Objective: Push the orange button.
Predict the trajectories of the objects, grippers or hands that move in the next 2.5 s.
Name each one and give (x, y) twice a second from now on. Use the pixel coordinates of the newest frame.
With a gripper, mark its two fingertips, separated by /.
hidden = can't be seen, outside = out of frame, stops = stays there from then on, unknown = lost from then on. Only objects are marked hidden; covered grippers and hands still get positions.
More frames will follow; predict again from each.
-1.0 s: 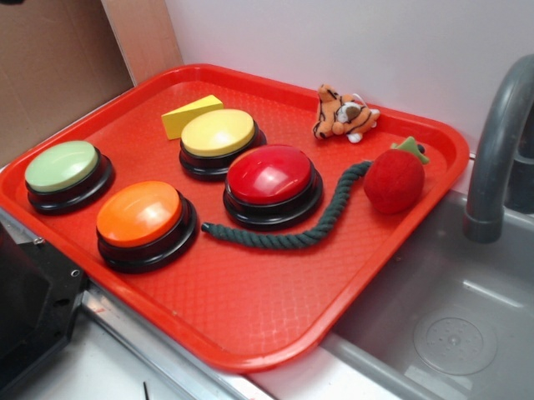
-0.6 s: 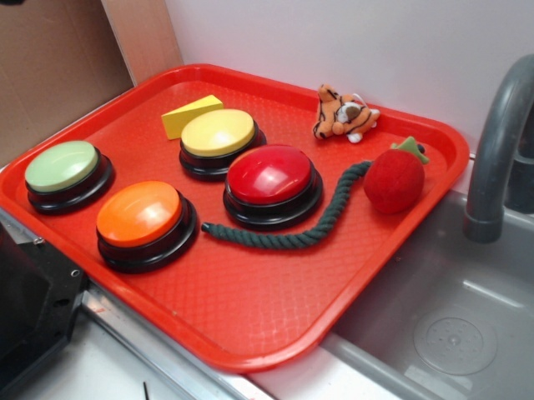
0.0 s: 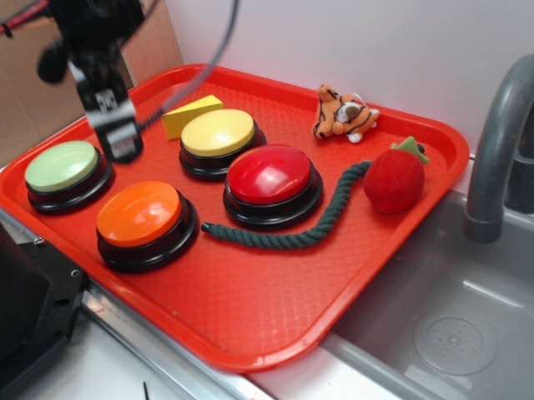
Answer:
robot's right gripper: (118, 111)/(129, 147) (137, 182)/(140, 231) (145, 195)/(146, 244) (128, 180)/(129, 231) (122, 162)/(125, 211) (126, 152)/(129, 200)

